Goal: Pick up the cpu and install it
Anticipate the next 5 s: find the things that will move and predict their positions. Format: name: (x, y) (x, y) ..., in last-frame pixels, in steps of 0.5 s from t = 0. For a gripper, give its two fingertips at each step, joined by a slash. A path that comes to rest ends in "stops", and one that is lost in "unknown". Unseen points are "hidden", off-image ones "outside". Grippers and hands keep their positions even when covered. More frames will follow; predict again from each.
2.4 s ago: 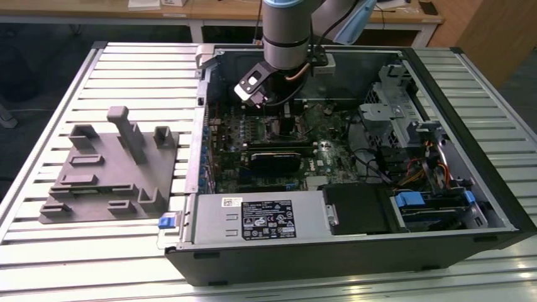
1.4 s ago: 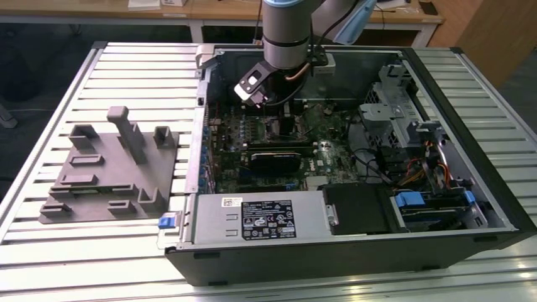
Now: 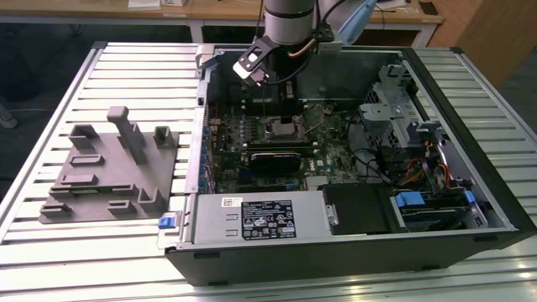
gripper: (287, 126)/(284, 110) (287, 123)/(285, 106) (287, 123)/(285, 107) (286, 120)/(285, 111) (286, 117)/(286, 114) (286, 115)/(286, 115) (286, 115)/(286, 115) stops

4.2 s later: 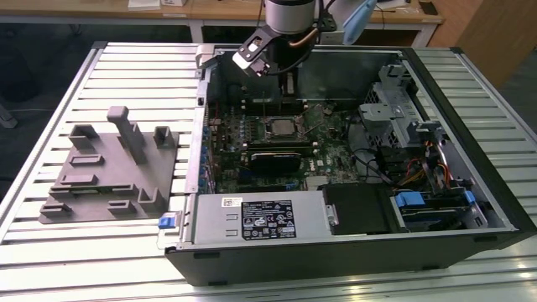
gripper: (286, 113)/(286, 113) (286, 111)/(286, 111) (289, 111)/(289, 111) (299, 111)/(299, 111) (309, 111)/(309, 110) (320, 110)/(320, 110) (330, 110)/(330, 110) (334, 111)/(334, 111) (334, 114)/(334, 114) (333, 117)/(333, 117) (333, 118)/(333, 118)

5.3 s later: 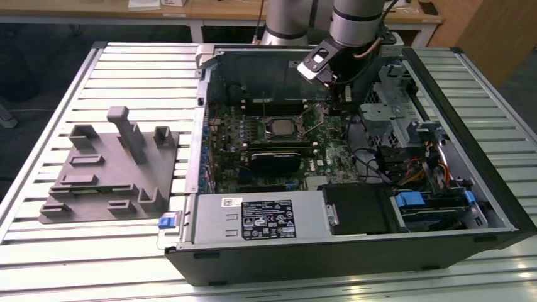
metal CPU socket load plate: (312, 119) (312, 119) (311, 119) (309, 117) (305, 116) (300, 115) (288, 123) (283, 127) stops
gripper: (333, 118)/(333, 118) (330, 118)/(330, 118) (326, 118)/(326, 118) (321, 118)/(321, 118) (316, 118)/(316, 118) (310, 118)/(310, 118) (305, 119)/(305, 118) (305, 119)/(305, 118) (302, 119)/(302, 119) (299, 119)/(299, 119) (295, 122)/(295, 122)

